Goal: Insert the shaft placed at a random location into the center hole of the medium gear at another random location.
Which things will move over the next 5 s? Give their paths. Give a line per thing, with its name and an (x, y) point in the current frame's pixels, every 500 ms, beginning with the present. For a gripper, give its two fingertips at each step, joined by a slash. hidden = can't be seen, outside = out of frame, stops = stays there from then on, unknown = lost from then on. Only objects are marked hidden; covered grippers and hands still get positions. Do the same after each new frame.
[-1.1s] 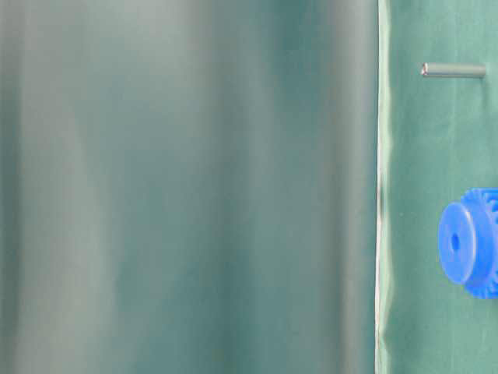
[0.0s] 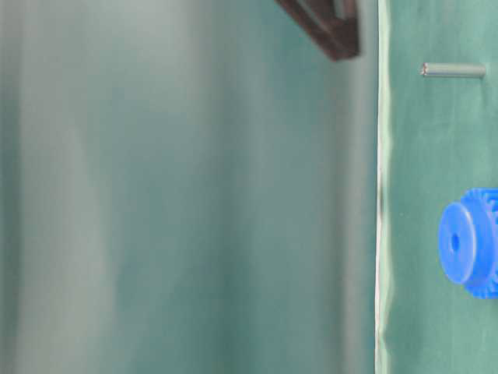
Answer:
silver metal shaft: (454, 70) (454, 70) (454, 70) (445, 70) (404, 72) (393, 98) (391, 162) (396, 236) (405, 253) (417, 250) (427, 248)
black robot gripper: (342, 57)/(354, 53) (374, 65)/(383, 61) (405, 72)/(411, 69) (422, 79)/(425, 76) (377, 82)/(381, 79) (365, 108)/(369, 105) (361, 173)/(365, 169) (363, 248)/(367, 243) (372, 267)/(376, 261) (384, 267)/(387, 261) (395, 267)/(398, 261)

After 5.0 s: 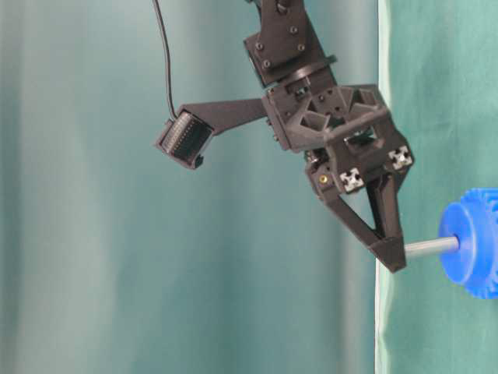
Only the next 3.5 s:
silver metal shaft: (427, 248) (422, 246) (404, 244) (421, 244) (446, 245) (468, 243) (472, 243) (472, 243)
black robot gripper: (395, 267)/(398, 261) (390, 264)/(393, 257) (373, 261)/(376, 255) (390, 261)/(393, 255) (416, 263)/(419, 256) (442, 259)/(445, 252) (447, 258)/(452, 250) (434, 263)/(430, 251)

